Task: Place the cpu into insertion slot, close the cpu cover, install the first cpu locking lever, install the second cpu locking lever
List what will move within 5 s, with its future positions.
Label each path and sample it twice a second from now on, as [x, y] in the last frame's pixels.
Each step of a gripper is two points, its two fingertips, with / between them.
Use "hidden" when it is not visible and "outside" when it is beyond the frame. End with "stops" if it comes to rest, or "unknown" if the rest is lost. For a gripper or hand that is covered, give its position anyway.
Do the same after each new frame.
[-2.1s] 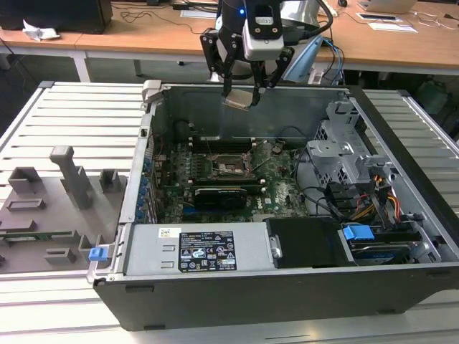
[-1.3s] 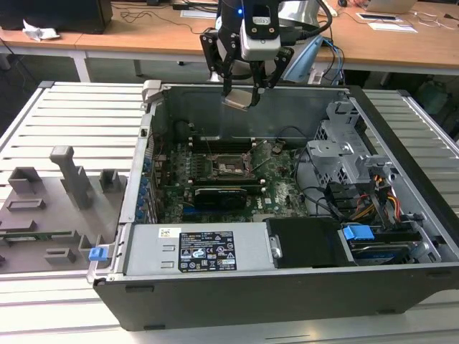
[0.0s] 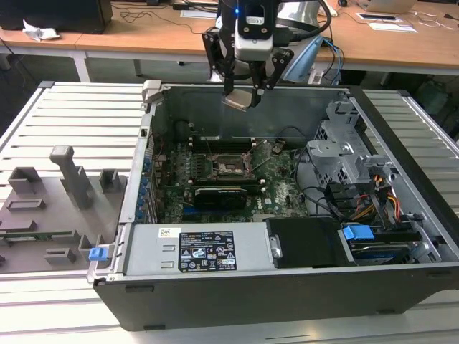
silver CPU chip: [239, 100] [239, 100] [239, 100] [239, 101] [240, 102] [240, 104] [241, 105] [241, 106] [241, 108] stops
gripper: [252, 106]/[230, 97] [253, 106]/[230, 97] [253, 107]/[231, 97] [253, 108]/[232, 98] [253, 109]/[233, 98] [252, 111]/[235, 99] [252, 112]/[236, 100] [252, 115]/[236, 102] [252, 117]/[236, 104] [251, 120]/[239, 106] [250, 122]/[240, 108]

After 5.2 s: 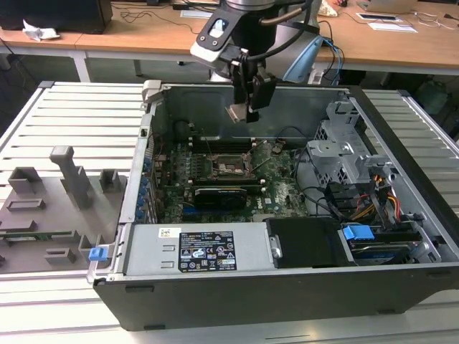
silver CPU chip: [242, 113] [242, 113] [242, 115] [243, 116] [243, 118] [243, 119] [243, 121] [243, 122] [243, 124] [242, 128] [242, 133]
gripper: [250, 123]/[240, 108] [250, 124]/[240, 109] [249, 125]/[241, 110] [248, 127]/[242, 112] [248, 129]/[243, 113] [247, 130]/[243, 115] [247, 131]/[243, 116] [246, 133]/[243, 117] [246, 134]/[243, 119] [245, 139]/[243, 123] [245, 143]/[242, 128]

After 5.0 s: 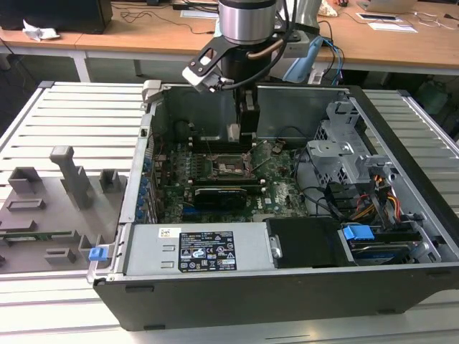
silver CPU chip: [242, 133] [241, 137] [241, 141] [240, 145] [239, 149] [239, 151] [237, 154] [235, 156] [233, 158] [232, 160] [231, 162]
gripper: [245, 143]/[242, 128] [244, 149]/[241, 134] [243, 155]/[241, 139] [243, 157]/[240, 141] [243, 159]/[240, 144] [242, 163]/[240, 147] [240, 165]/[238, 150] [238, 166]/[236, 151] [236, 168]/[234, 153] [234, 170]/[233, 155] [234, 172]/[232, 157]

